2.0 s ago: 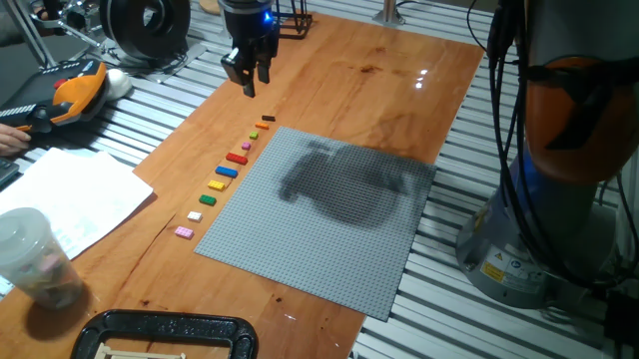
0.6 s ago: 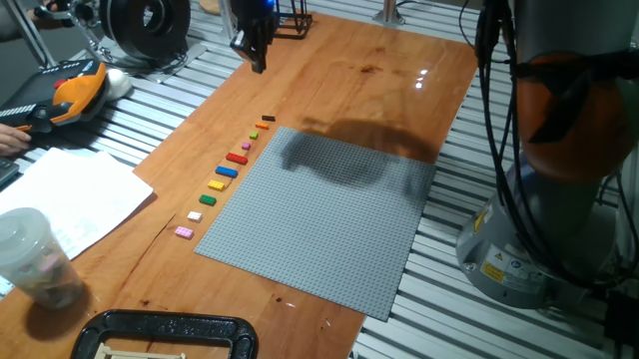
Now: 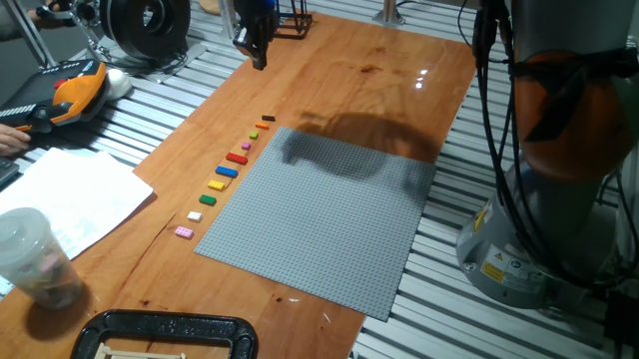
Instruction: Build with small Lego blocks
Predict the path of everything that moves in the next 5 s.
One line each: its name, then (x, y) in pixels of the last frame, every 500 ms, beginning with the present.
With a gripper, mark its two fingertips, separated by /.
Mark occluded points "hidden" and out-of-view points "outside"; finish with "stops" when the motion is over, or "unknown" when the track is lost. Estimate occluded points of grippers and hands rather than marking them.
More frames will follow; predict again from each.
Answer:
gripper: (261, 66)/(263, 64) (262, 64)/(264, 61) (261, 60)/(263, 58) (260, 61)/(263, 58) (261, 60)/(263, 58) (256, 67)/(258, 65) (254, 76)/(256, 73) (257, 84)/(258, 82) (259, 92)/(261, 90) (260, 102)/(264, 94) (263, 107)/(267, 99)

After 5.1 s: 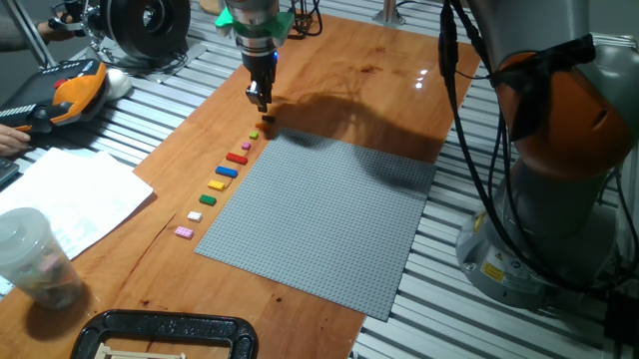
gripper: (264, 109)/(268, 101) (264, 109)/(268, 102) (265, 109)/(269, 101) (265, 109)/(270, 101) (265, 109)/(270, 101) (265, 115)/(268, 107) (268, 116)/(269, 114) stops

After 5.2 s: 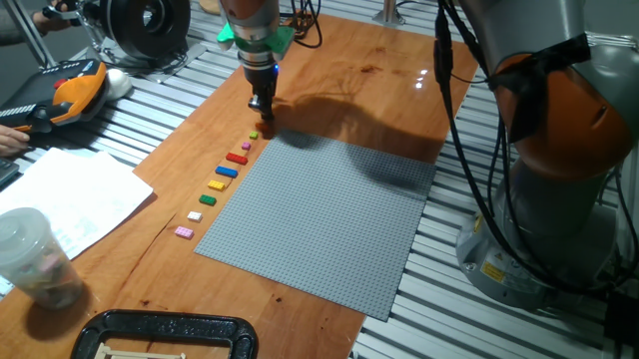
black Lego brick: (267, 117) (268, 118) (275, 124) (281, 128) (281, 128) (281, 128) (282, 128) (283, 129) stops
gripper: (267, 116)/(268, 114) (269, 119)/(270, 117) (274, 125)/(276, 123) (280, 128)/(281, 126) (280, 129)/(282, 127) (280, 128)/(282, 126) (281, 128)/(282, 125) (282, 129)/(284, 127) stops

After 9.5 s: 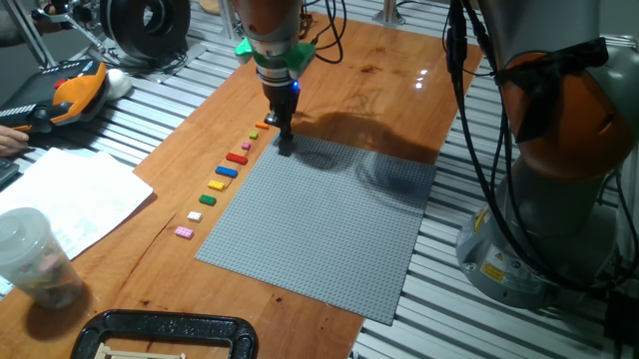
gripper: (287, 132)/(287, 132) (288, 132)/(288, 132) (285, 125)/(285, 125) (278, 121)/(279, 119) (270, 120)/(271, 118) (265, 124)/(269, 118) (262, 126)/(267, 118) (261, 127)/(265, 121) (263, 126)/(264, 123) stops

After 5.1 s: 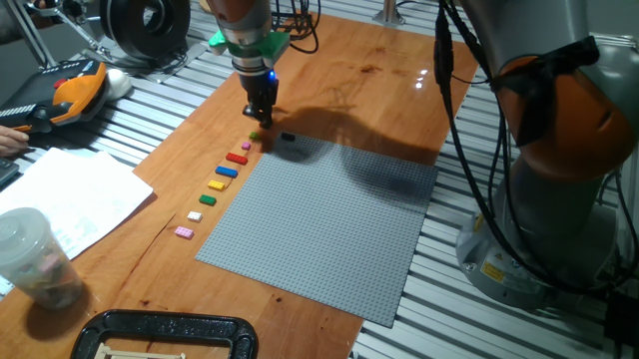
orange Lego brick: (267, 126) (273, 131) (280, 137) (283, 138) (284, 139) stops
gripper: (268, 126)/(269, 124) (276, 132)/(278, 130) (282, 136)/(283, 134) (284, 138)/(285, 136) (285, 139)/(286, 137) stops

